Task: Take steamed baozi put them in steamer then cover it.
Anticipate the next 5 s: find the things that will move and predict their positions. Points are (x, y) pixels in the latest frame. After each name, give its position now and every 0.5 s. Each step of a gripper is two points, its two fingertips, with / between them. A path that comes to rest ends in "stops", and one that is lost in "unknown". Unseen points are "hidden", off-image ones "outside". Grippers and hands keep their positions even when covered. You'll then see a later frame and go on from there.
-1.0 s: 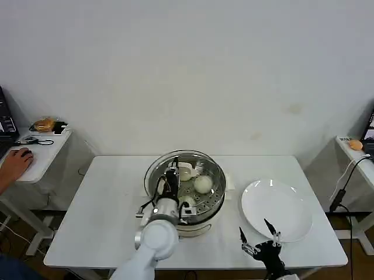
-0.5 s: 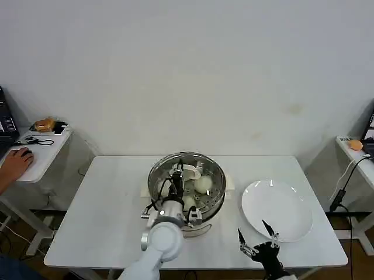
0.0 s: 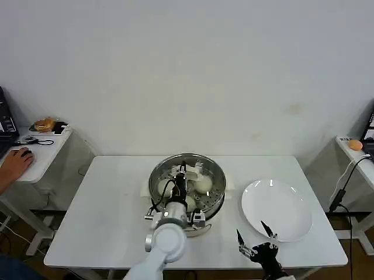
robot's left gripper: (188, 165)/(188, 165) (187, 157)/(188, 172) (182, 159)/(185, 174) (172, 165)/(180, 180) (131, 183)/(153, 192) (101, 211)/(126, 211) (96, 224)/(121, 223) (97, 226)/(122, 224) (100, 227)/(125, 227) (101, 227)/(125, 227) (105, 231)/(129, 231)
robot's right gripper: (238, 227)/(259, 220) (236, 228)/(257, 221) (236, 229)/(256, 222) (239, 231)/(259, 224) (244, 230)/(264, 222) (245, 232)/(266, 225) (245, 233)/(265, 226) (241, 234)/(262, 227) stops

